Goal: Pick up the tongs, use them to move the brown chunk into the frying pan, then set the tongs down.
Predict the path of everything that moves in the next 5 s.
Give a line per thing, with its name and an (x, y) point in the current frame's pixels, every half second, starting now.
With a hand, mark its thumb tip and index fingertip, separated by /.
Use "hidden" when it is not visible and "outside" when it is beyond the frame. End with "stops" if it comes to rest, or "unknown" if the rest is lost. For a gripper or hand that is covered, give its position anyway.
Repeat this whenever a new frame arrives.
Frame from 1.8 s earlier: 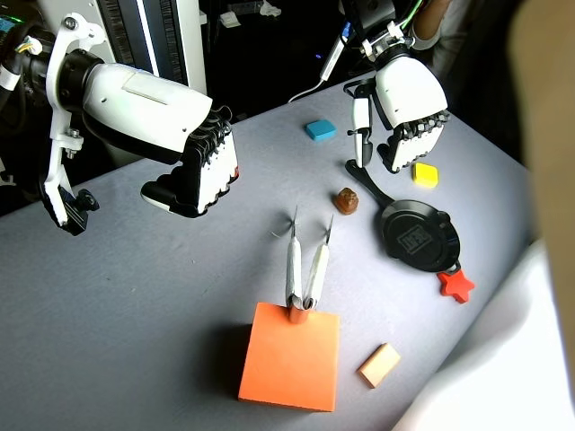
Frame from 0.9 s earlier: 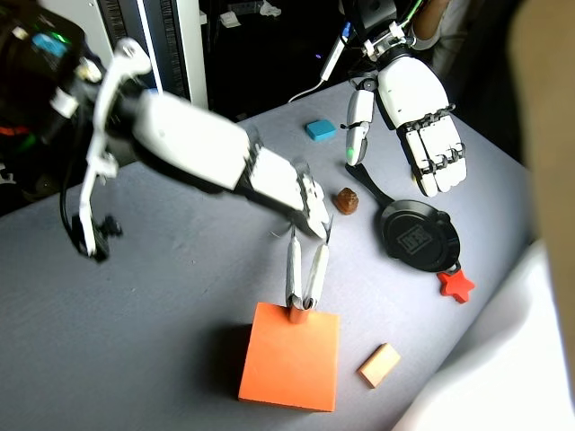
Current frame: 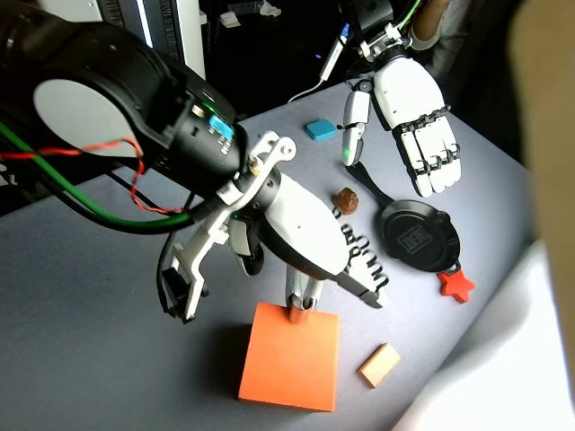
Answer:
white and metal tongs: (306, 268) (306, 268) (306, 268) (307, 268) (308, 268) (315, 252) (312, 230) (316, 207) (328, 187) (330, 184) (327, 182)
left robot hand: (252, 270)/(373, 278) (256, 272)/(366, 284) (261, 274)/(362, 289) (270, 275)/(362, 289) (281, 278)/(349, 287) (289, 272)/(334, 279) (291, 258)/(329, 263) (297, 233)/(335, 240) (307, 208)/(346, 218) (308, 204)/(347, 216) (306, 201)/(344, 214)
right robot hand: (348, 164)/(425, 195) (344, 163)/(418, 194) (341, 161)/(413, 193) (346, 161)/(418, 191) (350, 161)/(423, 188) (351, 161)/(424, 188) (367, 162)/(441, 187) (380, 163)/(454, 186) (387, 165)/(460, 187) (394, 166)/(466, 186) (406, 166)/(477, 185)

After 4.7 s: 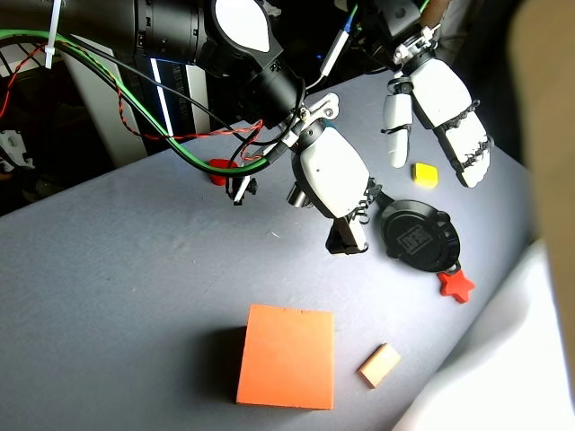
white and metal tongs: (331, 183) (325, 181) (320, 178) (318, 174) (324, 176) (325, 189) (320, 198) (317, 205) (312, 201) (307, 186) (329, 184)
brown chunk: hidden hidden (346, 201) (346, 201) hidden hidden hidden hidden hidden (345, 196) (366, 193)
left robot hand: (308, 203)/(347, 215) (304, 199)/(343, 212) (300, 196)/(339, 209) (300, 189)/(337, 203) (306, 189)/(347, 205) (305, 206)/(343, 218) (300, 213)/(337, 224) (295, 220)/(326, 228) (294, 213)/(311, 222) (293, 188)/(295, 205) (316, 186)/(318, 203)
right robot hand: (397, 166)/(469, 186) (412, 167)/(483, 184) (427, 167)/(497, 182) stops

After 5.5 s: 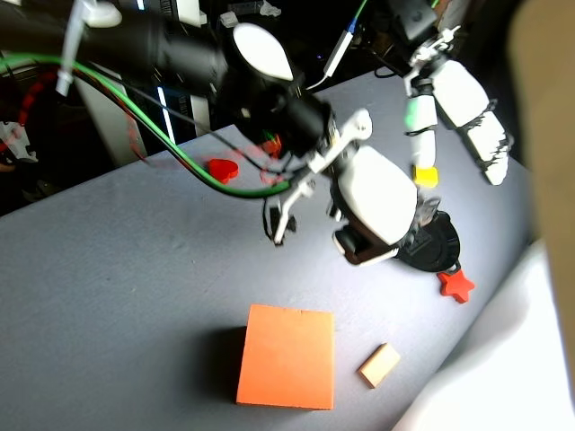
white and metal tongs: (383, 210) (388, 236) (388, 231) (381, 224) (351, 197) (302, 192) (291, 219) (289, 229) (289, 233) (284, 228) (280, 223)
brown chunk: (425, 213) (420, 238) (416, 236) stops
left robot hand: (367, 210)/(372, 231) (372, 232)/(376, 254) (371, 227)/(380, 255) (365, 220)/(377, 252) (335, 196)/(348, 225) (287, 198)/(302, 219) (268, 230)/(303, 248) (252, 238)/(314, 258) (240, 233)/(303, 254) (212, 217)/(266, 244) (184, 202)/(229, 233)
right robot hand: (424, 167)/(494, 183) (436, 171)/(506, 187) (436, 171)/(506, 187) (432, 171)/(502, 188) (423, 171)/(493, 190) (407, 171)/(478, 192) (375, 172)/(445, 200) (350, 172)/(419, 203) (346, 170)/(412, 201) (345, 170)/(406, 202) (345, 169)/(399, 203)

